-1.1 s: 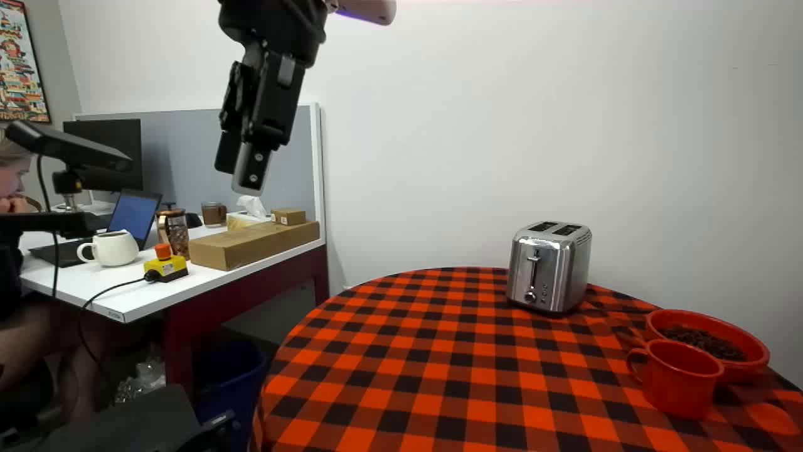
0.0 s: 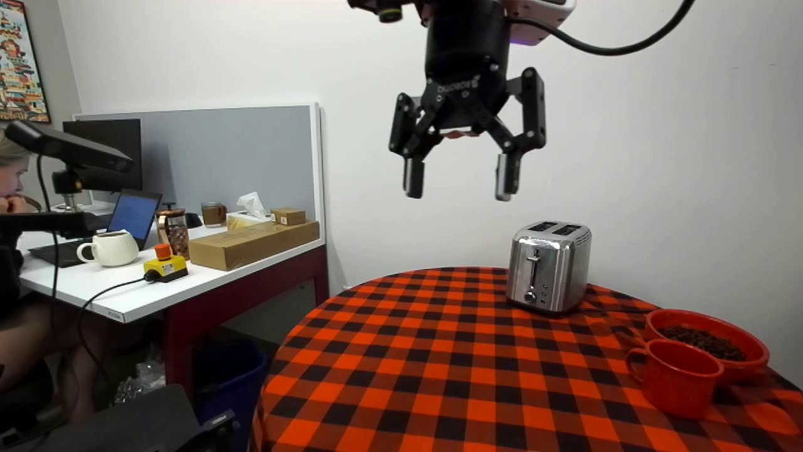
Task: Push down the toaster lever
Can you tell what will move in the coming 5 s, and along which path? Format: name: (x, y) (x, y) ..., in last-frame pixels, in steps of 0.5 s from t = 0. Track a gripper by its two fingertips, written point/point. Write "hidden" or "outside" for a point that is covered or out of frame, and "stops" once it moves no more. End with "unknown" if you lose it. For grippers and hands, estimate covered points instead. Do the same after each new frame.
gripper: (498, 203)/(416, 201) (582, 196)/(507, 207) (575, 205)/(517, 209) (573, 209)/(520, 209) (573, 218)/(524, 218) (568, 234)/(518, 231) (561, 250)/(527, 247) (542, 251)/(535, 250) (534, 246)/(534, 246) (545, 261)/(544, 261) (545, 262)/(545, 262)

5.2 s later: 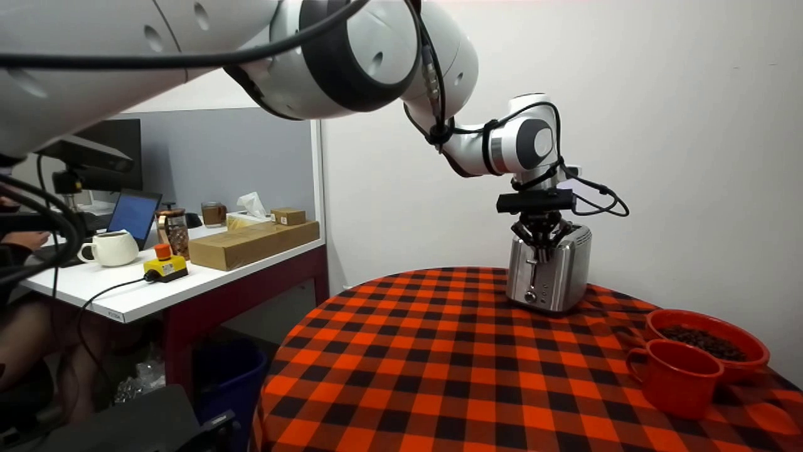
toaster lever: (532, 261) (529, 260) (527, 259) (527, 261) (527, 268) (526, 277) (526, 285) stops
gripper: (545, 263)/(545, 263) (534, 265)/(534, 265) (528, 259)/(528, 259) (534, 258)/(534, 258) (535, 271)/(534, 271) (532, 285)/(532, 285) (532, 284)/(517, 282) (523, 275)/(489, 265) (501, 268)/(462, 258) (498, 245)/(452, 245) (511, 196)/(464, 206)

